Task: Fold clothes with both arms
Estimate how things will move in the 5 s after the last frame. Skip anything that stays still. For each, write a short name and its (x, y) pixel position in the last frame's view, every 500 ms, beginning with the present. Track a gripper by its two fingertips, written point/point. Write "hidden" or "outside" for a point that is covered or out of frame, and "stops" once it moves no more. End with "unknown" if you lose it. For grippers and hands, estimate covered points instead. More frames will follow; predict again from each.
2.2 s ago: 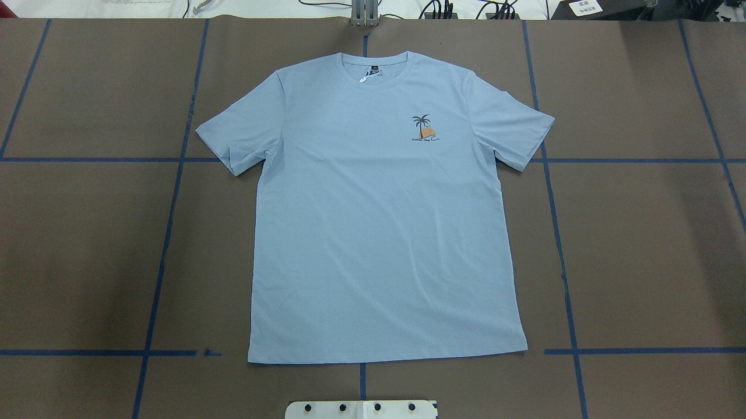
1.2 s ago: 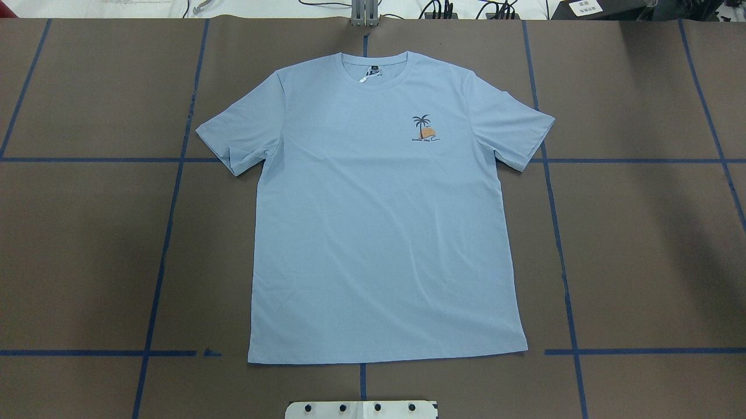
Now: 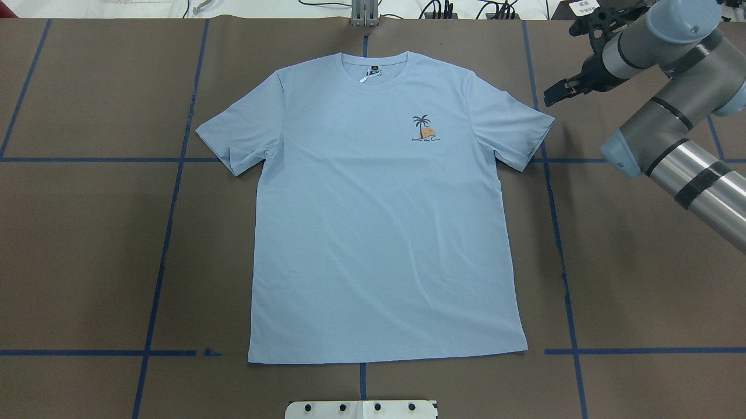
robot's right gripper: (547, 104)/(581, 92) (533, 119)/(567, 108) (534, 123)/(557, 116) (542, 123)/(547, 121) (529, 119)/(530, 119) (471, 104)/(471, 104) (417, 84)/(417, 84) (398, 87)/(424, 82) (414, 103)/(451, 96) (435, 118)/(471, 112) (432, 125)/(467, 119)

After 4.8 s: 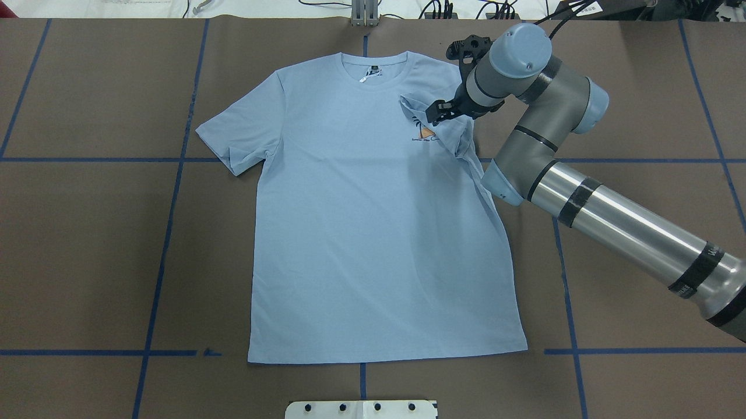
robot's left gripper: outside outside outside outside outside outside (22, 68)/(67, 72) (135, 106)/(175, 103) (174, 119)/(213, 116) (190, 133)/(225, 129) (194, 134)/(224, 131)
robot's right gripper: (435, 122)/(470, 116) (430, 131)/(464, 125) (428, 136)/(462, 130) (415, 142)/(450, 136) (390, 160)/(426, 154) (381, 163)/(418, 158) (414, 124)/(456, 122) (470, 107)/(515, 103) (485, 107)/(530, 103) stops

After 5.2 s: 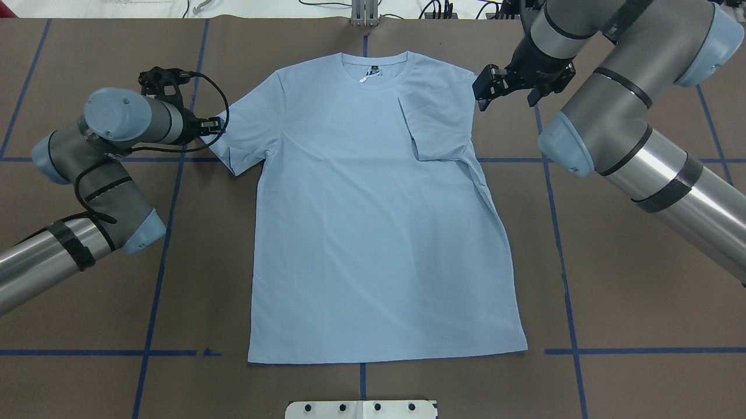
robot's left gripper: (197, 133)/(221, 131) (209, 129)/(217, 128) (227, 120)/(228, 120) (295, 106)/(296, 106) (340, 113)/(341, 113) (328, 112)/(349, 107) (307, 110)/(345, 104) (303, 115)/(341, 109) (300, 122)/(338, 117) (311, 138)/(350, 133) (312, 163)/(352, 159)

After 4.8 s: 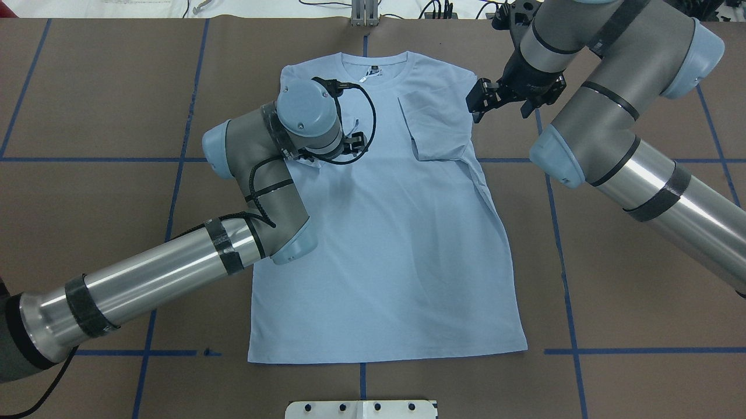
robot's left gripper: (315, 154)/(354, 150) (306, 166)/(347, 162) (260, 191)/(304, 188) (209, 218)/(256, 216) (211, 236)/(258, 228) (215, 242)/(262, 233) (215, 242)/(262, 233) (215, 242)/(263, 233) (217, 248)/(264, 240) (228, 284)/(276, 273) (242, 344)/(288, 328)
robot's right gripper: (476, 120)/(520, 115) (477, 120)/(521, 115) (476, 145)/(520, 142) (483, 247)/(527, 245) (502, 320)/(544, 320) (493, 338)/(535, 337) (491, 338)/(529, 337) (497, 338)/(520, 337) (506, 338)/(509, 338) (501, 337)/(503, 337) (495, 333)/(496, 333)

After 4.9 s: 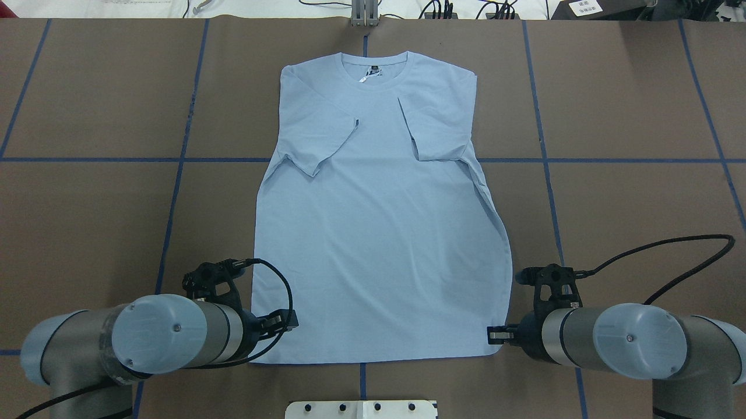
light blue t-shirt: (381, 218) (381, 218) (381, 218) (381, 218) (381, 218) (381, 218) (380, 219) (377, 222) (377, 255) (380, 288) (377, 271)
robot's left gripper: (242, 338)/(288, 322) (238, 347)/(281, 332) (237, 350)/(279, 335) (237, 358)/(278, 344) (238, 363)/(278, 350) (241, 363)/(276, 352) (256, 358)/(264, 356) (259, 358)/(261, 357) (246, 393)/(248, 392) outside (238, 397)/(240, 396)
robot's right gripper: (496, 333)/(497, 333) (494, 332)/(496, 332) (495, 330)/(496, 330) (494, 330)/(496, 330) (495, 330)/(496, 330) (495, 330)/(496, 330) (496, 330)/(497, 330) (500, 330)/(501, 330) (525, 361)/(527, 361) outside (524, 370)/(526, 370)

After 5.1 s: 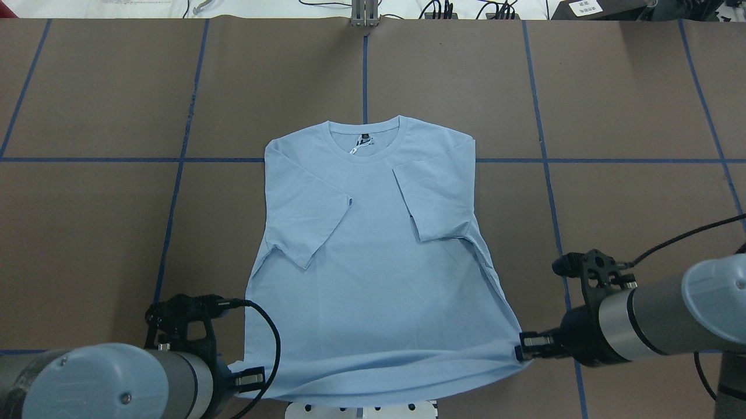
light blue t-shirt: (377, 268) (377, 244) (372, 221) (368, 210) (368, 203) stops
robot's left gripper: (237, 387)/(239, 387) (228, 319)/(230, 319) (238, 229)/(240, 229) (230, 171)/(232, 170) (244, 156)/(246, 155) (251, 138)/(253, 137) (253, 135)/(254, 134) (242, 140)/(264, 134) (235, 138)/(276, 126) (239, 141)/(281, 128) (239, 142)/(282, 129)
robot's right gripper: (520, 358)/(521, 358) (503, 260)/(504, 260) (480, 181)/(481, 182) (470, 141)/(471, 141) (474, 119)/(476, 119) (466, 115)/(467, 115) (464, 114)/(465, 115) (459, 113)/(472, 119) (445, 123)/(482, 139) (469, 214)/(507, 224) (472, 253)/(507, 260)

